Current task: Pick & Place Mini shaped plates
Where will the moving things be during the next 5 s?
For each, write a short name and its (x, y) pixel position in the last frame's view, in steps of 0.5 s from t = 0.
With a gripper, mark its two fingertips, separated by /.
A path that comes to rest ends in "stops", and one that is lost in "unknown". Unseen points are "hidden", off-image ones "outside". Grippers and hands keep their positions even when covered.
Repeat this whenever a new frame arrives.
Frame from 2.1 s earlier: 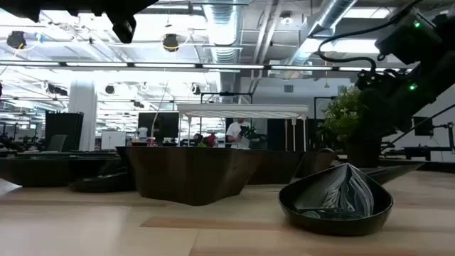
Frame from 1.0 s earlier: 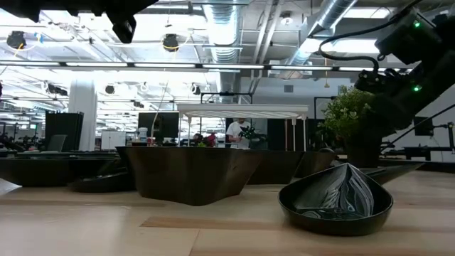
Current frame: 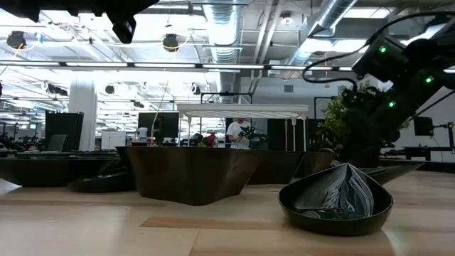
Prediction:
small black square plate: (343, 163) (343, 163) (343, 163) (343, 163) (343, 163) (343, 163) (343, 163) (343, 163) (343, 163) (336, 158) (327, 151)
robot's right gripper: (338, 157)/(342, 157) (337, 161)/(341, 160) (334, 158)/(338, 158) (317, 134)/(321, 136) (331, 138)/(334, 139) (333, 147)/(337, 148) (329, 160)/(332, 160) (331, 162)/(334, 162) (332, 162)/(334, 162) (333, 162)/(333, 162) (326, 152)/(326, 152)

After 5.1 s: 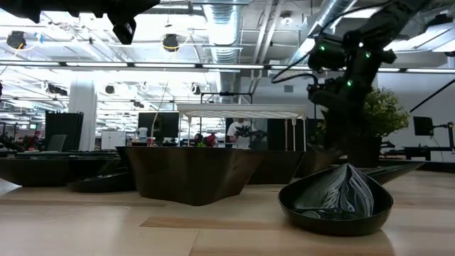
small black square plate: (326, 150) (304, 107) (283, 82) (286, 94) (287, 100) (287, 102) hidden hidden hidden hidden hidden
robot's right gripper: (323, 147)/(323, 147) (299, 104)/(299, 104) (284, 82)/(284, 82) (286, 94)/(286, 94) (287, 102)/(287, 102) (289, 103)/(289, 103) (289, 103)/(290, 103) (288, 101)/(291, 102) (294, 53)/(295, 54) (377, 67)/(369, 68) (380, 95)/(367, 93)

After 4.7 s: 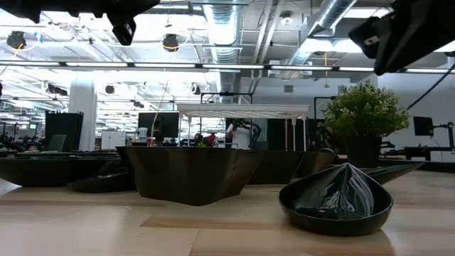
black teardrop plate: hidden hidden hidden hidden hidden hidden hidden (338, 167) (330, 155) (307, 89) (287, 58)
robot's right gripper: (387, 69)/(377, 71) (367, 112)/(355, 109) (367, 129)/(356, 126) (332, 110)/(330, 109) (321, 142)/(319, 142) (326, 172)/(324, 171) (326, 171)/(325, 171) (331, 171)/(331, 171) (328, 152)/(328, 152) (310, 87)/(310, 87) (291, 62)/(291, 62)

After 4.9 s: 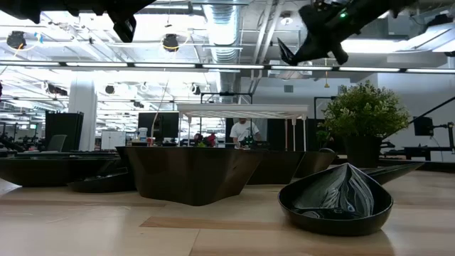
black teardrop plate: (288, 54) (285, 75) (285, 85) (288, 86) (286, 90) (282, 97) (283, 97) (284, 97) hidden hidden hidden
robot's left gripper: (159, 11)/(154, 1) (159, 11)/(154, 1) (159, 12)/(154, 1) (158, 10)/outside outside outside stops
robot's right gripper: (293, 60)/(293, 60) (289, 85)/(290, 86) (293, 91)/(293, 91) (293, 90)/(294, 91) (295, 93)/(296, 93) (288, 103)/(289, 104) (291, 103)/(292, 103) (292, 103)/(292, 103) (289, 102)/(294, 104) (286, 98)/(293, 101) (276, 83)/(283, 84)

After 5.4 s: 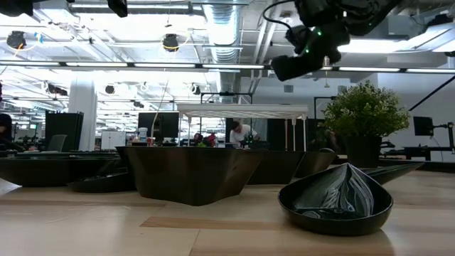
black teardrop plate: (378, 175) (378, 175) (378, 175) (378, 175) (378, 175) (378, 175) (377, 175) (368, 175) (356, 175) (354, 175) (353, 175)
robot's right gripper: (290, 76)/(296, 74) (294, 71)/(300, 68) (274, 31)/(279, 28) (394, 6)/(374, 18) (396, 110)/(377, 107) (387, 160)/(369, 152) outside/(422, 165) (418, 190)/(398, 182) (372, 170)/(364, 162) (345, 153)/(342, 145) (338, 97)/(341, 93)

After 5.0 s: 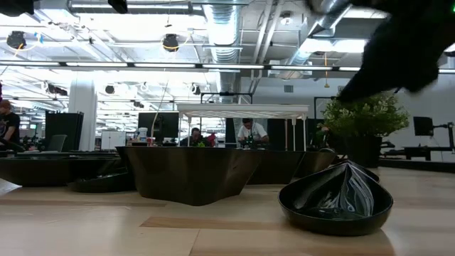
robot's right gripper: (338, 97)/(341, 93) (359, 111)/(370, 115) (359, 125)/(371, 130) (353, 129)/(369, 136) (347, 125)/(362, 134) (353, 146)/(372, 156) (355, 160)/(372, 171) (351, 162)/(368, 172) (350, 162)/(367, 172) (350, 162)/(367, 172) (346, 174)/(363, 183)

